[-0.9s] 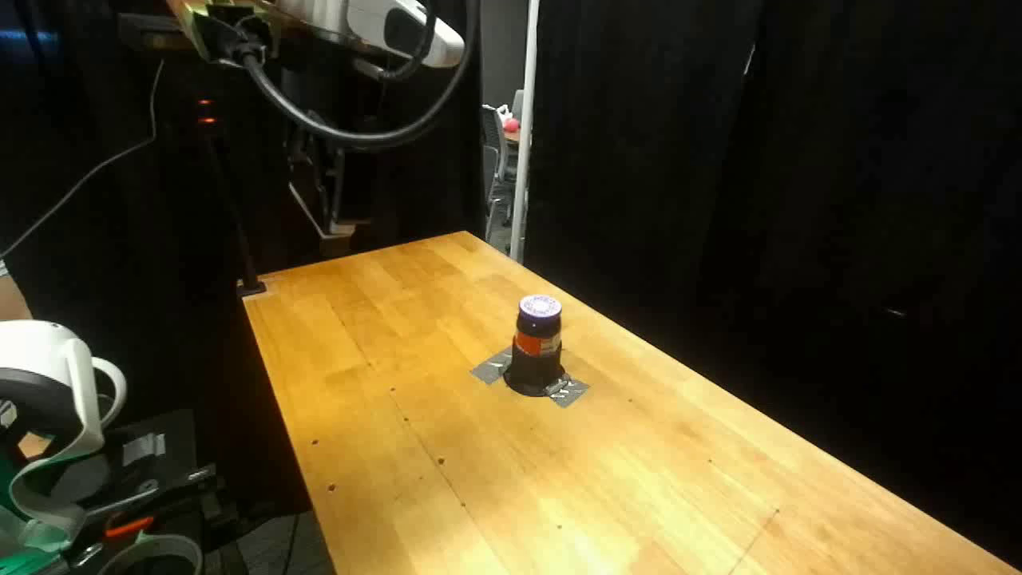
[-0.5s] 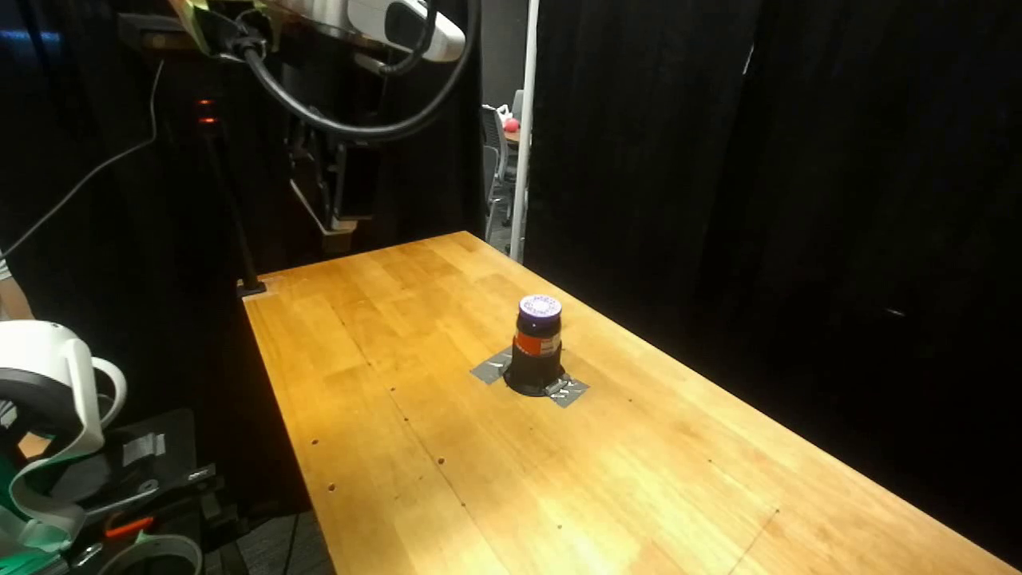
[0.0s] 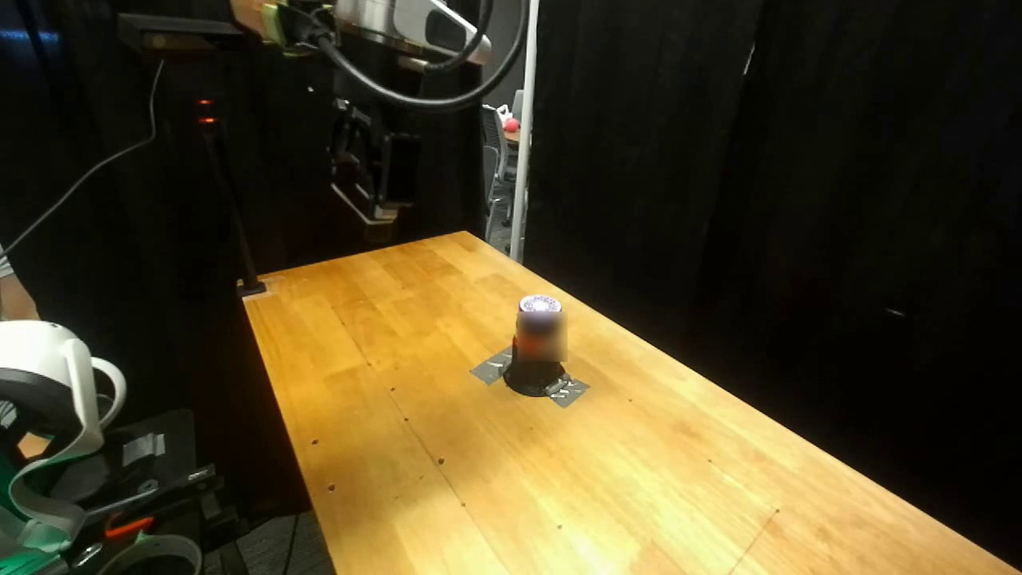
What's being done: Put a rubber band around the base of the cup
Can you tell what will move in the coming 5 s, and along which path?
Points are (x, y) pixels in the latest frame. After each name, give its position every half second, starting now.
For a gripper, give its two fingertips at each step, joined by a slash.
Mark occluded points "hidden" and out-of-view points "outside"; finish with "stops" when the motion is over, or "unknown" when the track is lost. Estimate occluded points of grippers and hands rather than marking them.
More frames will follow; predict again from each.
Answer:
rubber band: (361, 206) (466, 220) (530, 255) (551, 286) (555, 306) (554, 316) (543, 316) (533, 319) (529, 326) (526, 333) (517, 337)
gripper: (378, 240)/(346, 206) (495, 243)/(459, 220) (557, 276)/(521, 251) (578, 307)/(542, 281) (578, 331)/(543, 304) (571, 340)/(536, 311) (561, 336)/(528, 305) (535, 352)/(503, 315) (533, 360)/(501, 322) (536, 353)/(506, 319) (526, 358)/(498, 323)

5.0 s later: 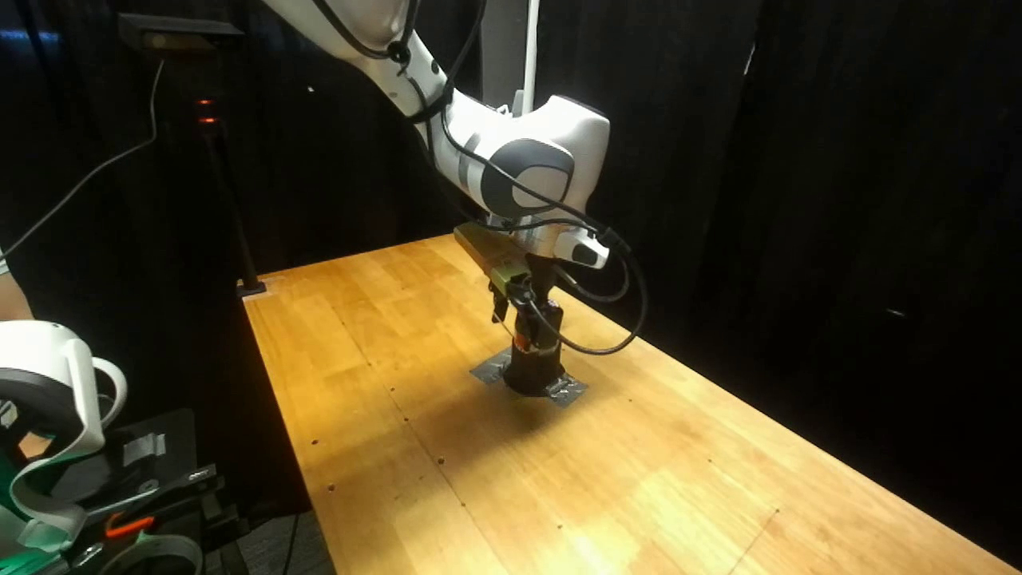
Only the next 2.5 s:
rubber band: (517, 337) (522, 337) (522, 328) (504, 306) (501, 314) (513, 325)
gripper: (526, 358)/(498, 323) (518, 353)/(503, 334) (512, 345)/(510, 342) (504, 306)/(501, 302) (506, 301)/(503, 296) (523, 305)/(520, 300)

